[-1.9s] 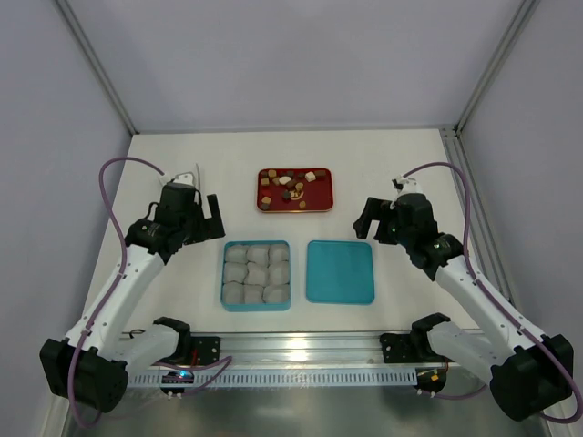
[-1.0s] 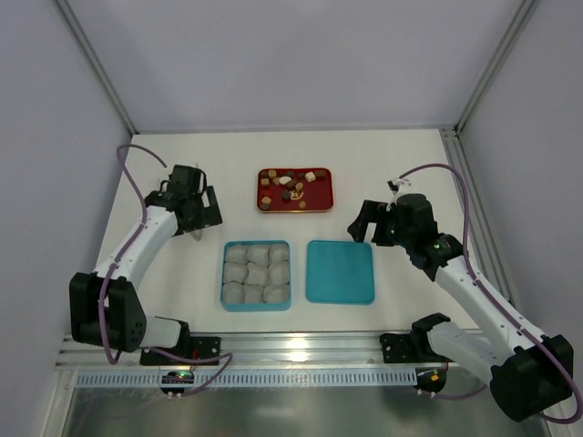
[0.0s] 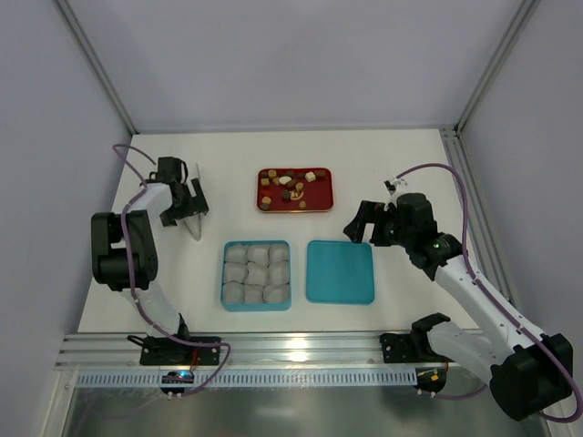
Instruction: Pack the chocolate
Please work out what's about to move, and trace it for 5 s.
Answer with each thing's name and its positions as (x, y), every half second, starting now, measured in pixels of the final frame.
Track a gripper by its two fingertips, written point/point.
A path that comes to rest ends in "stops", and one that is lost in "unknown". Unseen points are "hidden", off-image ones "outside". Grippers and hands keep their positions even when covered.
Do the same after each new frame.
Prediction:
metal tongs: (190, 202) (190, 202) (190, 202) (190, 202) (190, 202) (188, 196) (185, 188) (185, 185) (192, 185) (214, 183) (258, 187)
robot's left gripper: (178, 224)/(204, 214) (179, 223)/(203, 215) (180, 224)/(203, 216) (181, 224)/(202, 217) (184, 223)/(200, 217) (183, 215)/(198, 210) (176, 207)/(191, 202) (178, 205)/(192, 200) (185, 204)/(198, 200) (204, 195)/(217, 193) (246, 198)/(258, 198)

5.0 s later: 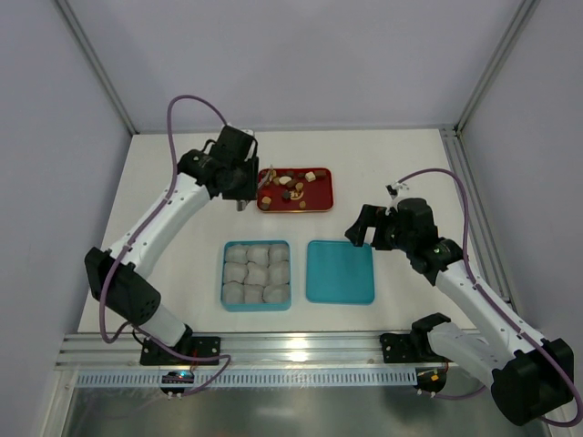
metal tongs: (256, 187) (279, 194) (280, 195) (281, 196) (281, 197) (281, 195) (280, 193) (264, 204) (240, 233) (223, 262) (219, 270)
dark chocolate piece: (286, 195) (286, 195) hidden hidden hidden hidden hidden (274, 192) (257, 216) (241, 243) (237, 250)
robot's left gripper: (243, 197)/(256, 197) (267, 206)/(279, 208) (268, 207)/(279, 209) (269, 209)/(279, 210) (269, 211)/(279, 212) (272, 206)/(280, 207) (271, 204)/(279, 205) (255, 207)/(264, 208) (230, 244)/(239, 244) (211, 275)/(220, 275) (208, 282)/(217, 281)

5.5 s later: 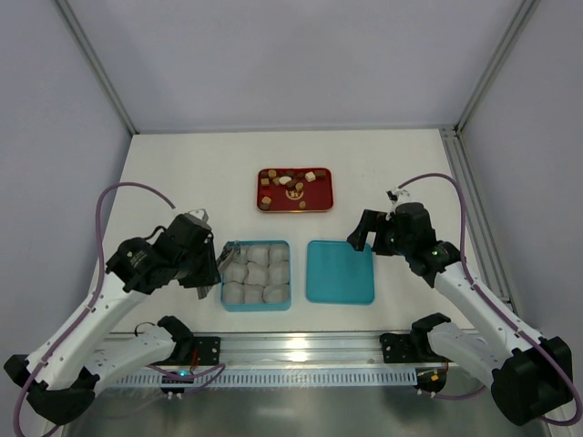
metal tongs: (220, 269) (221, 267) (221, 267) (221, 267) (222, 257) (250, 220) (283, 196) (289, 195) stops
robot's left gripper: (210, 280)/(219, 278) (213, 277)/(222, 275) (212, 276)/(222, 275) (211, 277)/(222, 275) (212, 273)/(222, 271) (235, 235)/(246, 234) (278, 204)/(288, 204) (281, 207)/(291, 209) (284, 204)/(295, 206) stops

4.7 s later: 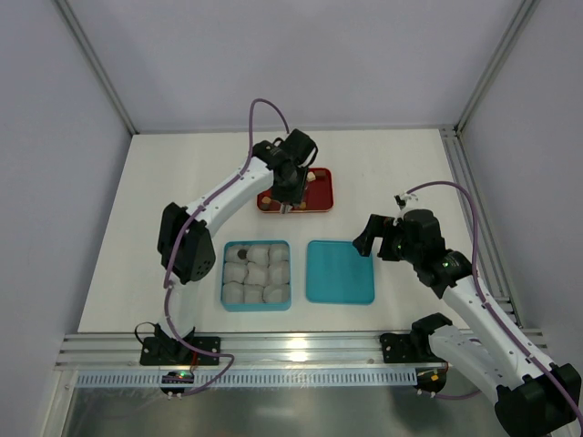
metal tongs: (292, 194) (293, 195) (293, 196) (293, 190) (291, 190) (283, 200) (263, 226) (247, 248) (239, 264) (242, 265) (245, 249)
caramel-coloured chocolate piece: hidden hidden hidden hidden hidden (297, 188) (281, 211) (266, 233) (258, 251) (263, 257) (263, 259)
robot's left gripper: (286, 203)/(296, 205) (287, 203)/(296, 205) (288, 204)/(295, 205) (289, 199)/(296, 200) (287, 197)/(294, 198) (278, 202)/(285, 203) (253, 229)/(261, 231) (232, 262)/(240, 263) (228, 275)/(236, 276) (229, 274)/(240, 276) (230, 263)/(241, 265)

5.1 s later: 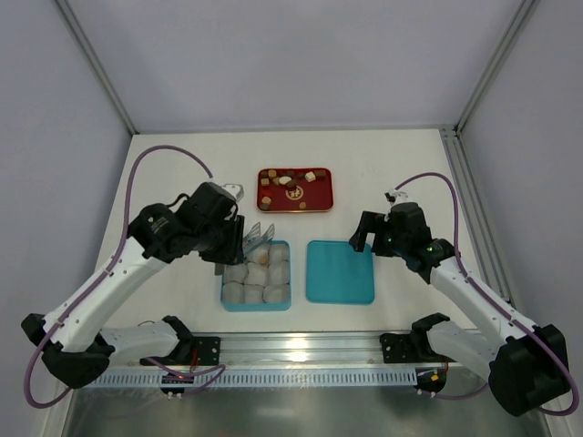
metal tongs: (245, 247) (283, 201) (286, 186) (287, 184) (287, 185) (287, 187) (287, 188) (287, 188) (286, 186) (281, 192) (270, 215)
brown chocolate piece: (291, 184) hidden hidden hidden hidden hidden hidden hidden hidden (294, 180) (287, 202)
robot's left gripper: (231, 257)/(243, 259) (271, 208)/(283, 211) (275, 192)/(286, 194) (277, 192)/(287, 195) (277, 194)/(287, 196) (278, 196)/(287, 198) (278, 197)/(286, 199) (279, 198)/(286, 200) (280, 195)/(286, 197) (275, 198)/(282, 200) (253, 225)/(261, 227)

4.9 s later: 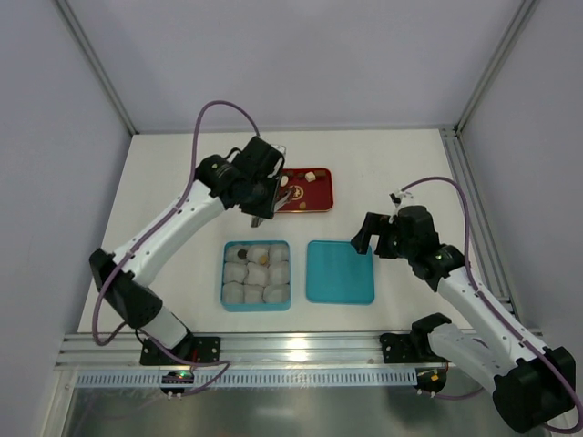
metal tongs: (273, 206) (261, 238) (257, 256) (256, 261) (258, 263) (259, 263) (260, 262) (260, 260) (259, 251) (274, 203) (279, 183)
brown chocolate piece: (290, 192) (280, 224) (278, 242) (278, 247) (278, 250) (279, 251) (281, 254) stops
robot's left gripper: (264, 213)/(272, 215) (242, 247)/(250, 249) (247, 266)/(254, 268) (245, 269)/(252, 271) (245, 272)/(253, 275) (248, 270)/(256, 272) (247, 270)/(257, 272) (246, 269)/(255, 272) (243, 261)/(253, 264) (263, 211)/(274, 214) (268, 189)/(277, 192)

